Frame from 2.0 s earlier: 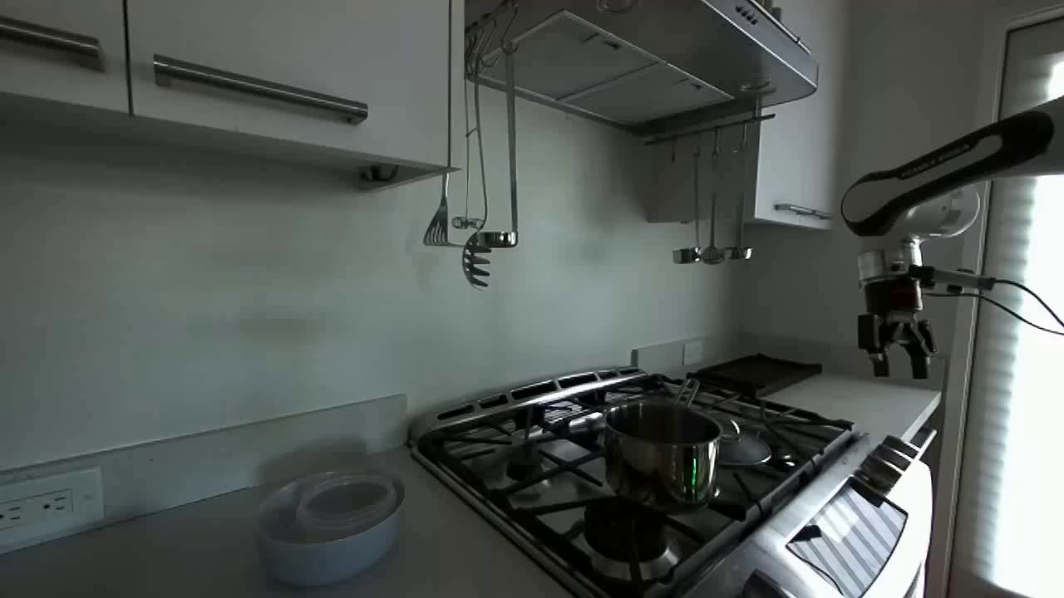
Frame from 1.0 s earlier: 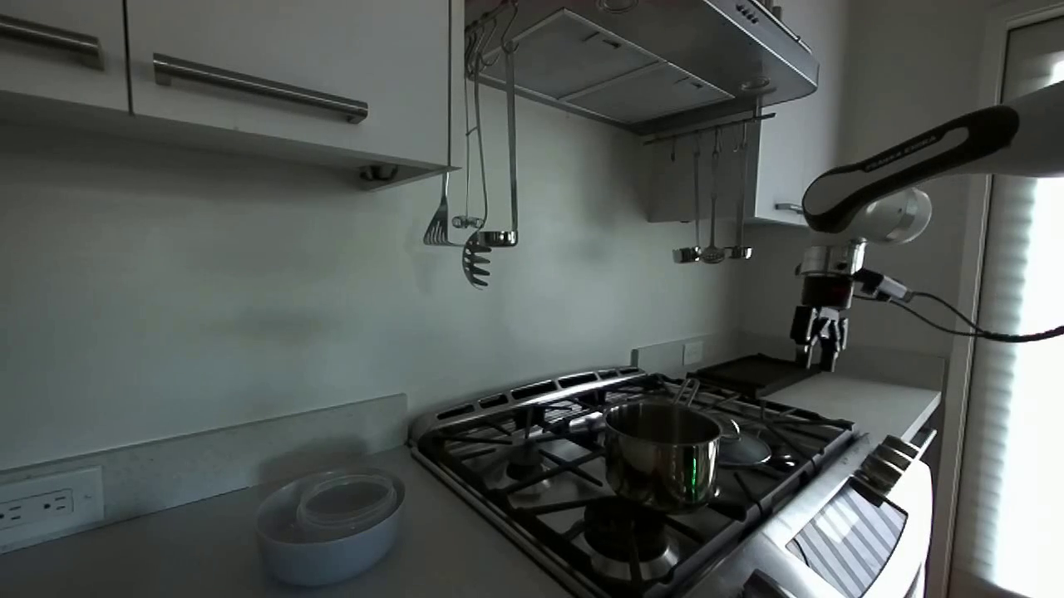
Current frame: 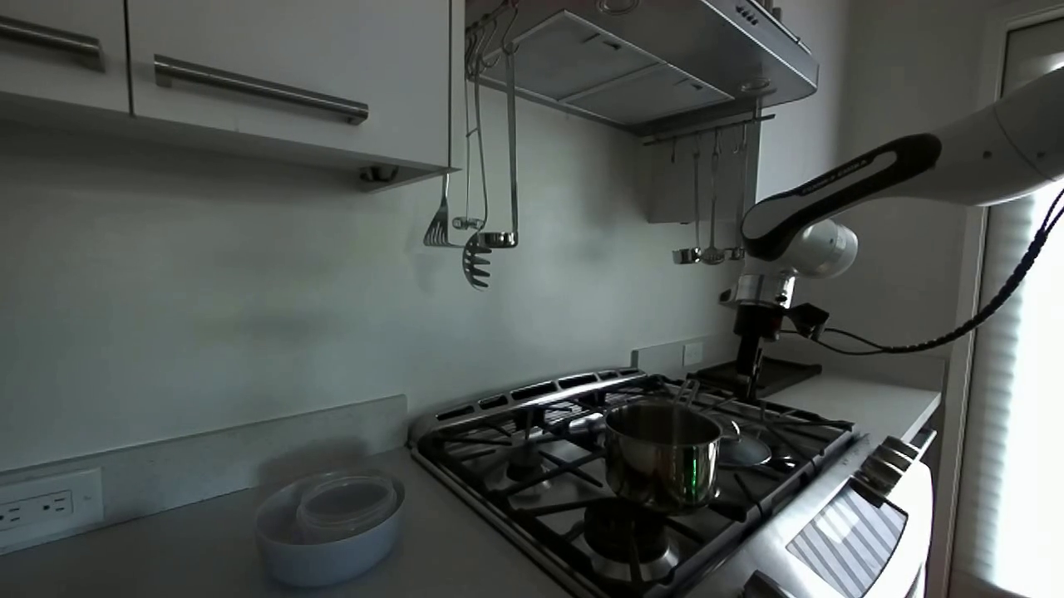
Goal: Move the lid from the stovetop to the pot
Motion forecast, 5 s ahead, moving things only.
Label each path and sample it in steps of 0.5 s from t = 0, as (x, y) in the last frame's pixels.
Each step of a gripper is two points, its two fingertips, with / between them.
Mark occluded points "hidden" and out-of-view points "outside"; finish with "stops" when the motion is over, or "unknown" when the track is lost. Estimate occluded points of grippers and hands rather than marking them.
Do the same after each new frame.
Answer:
glass pot lid with metal handle: (726, 444) (726, 444) (726, 444) (726, 444) (726, 444) (730, 440) (747, 426) (765, 411) (773, 402) (781, 393) (779, 380)
gripper: (743, 401)/(740, 399) (732, 411)/(731, 414) (717, 409)/(717, 417) (714, 416)/(714, 423) (711, 422)/(711, 423) (713, 421)/(713, 422) (726, 403)/(726, 405) (752, 394)/(752, 395) (762, 383)/(763, 383) (766, 378)/(768, 378) (766, 360)/(769, 360)

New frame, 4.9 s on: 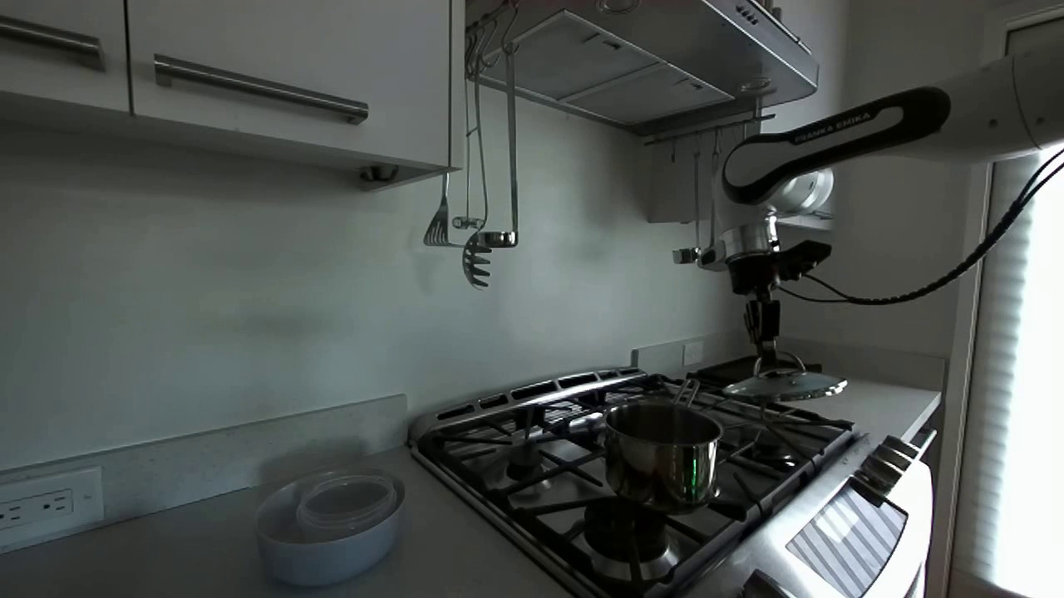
glass pot lid with metal handle: (785, 382) (763, 374) (736, 372) (701, 381) (667, 390) (660, 395) (655, 402) (655, 408) (655, 410) (663, 413) (662, 415)
gripper: (768, 366)/(770, 365) (751, 351)/(754, 350) (717, 351)/(721, 351) (677, 362)/(681, 362) (656, 367)/(660, 368) (649, 370)/(652, 371) (646, 378)/(650, 379) (644, 386)/(647, 387) stops

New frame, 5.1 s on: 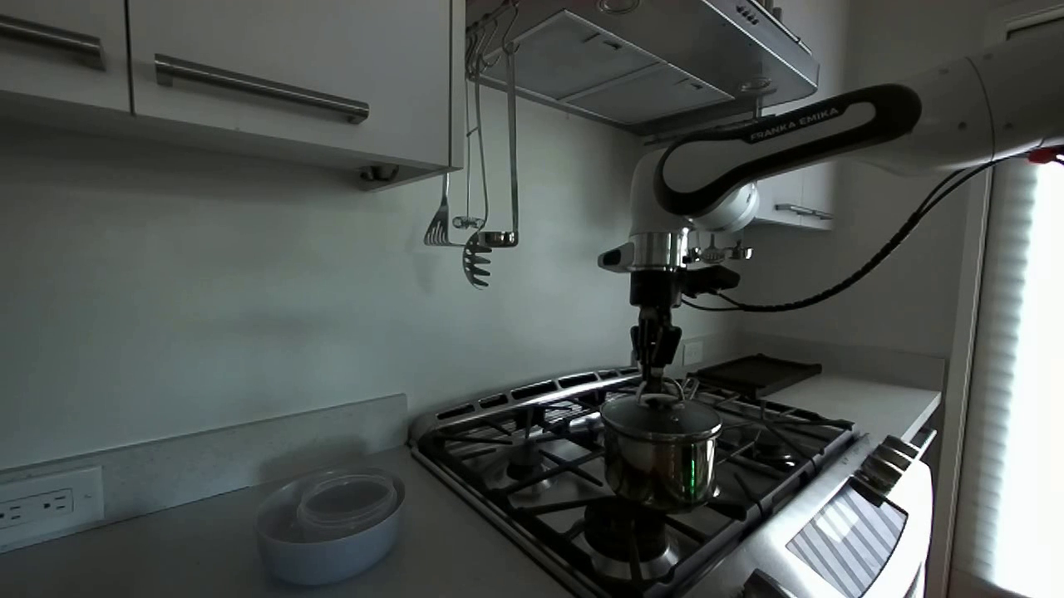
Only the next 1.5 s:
gripper: (650, 390)/(653, 391) (650, 393)/(654, 395) (649, 382)/(659, 386) (665, 310)/(681, 317)

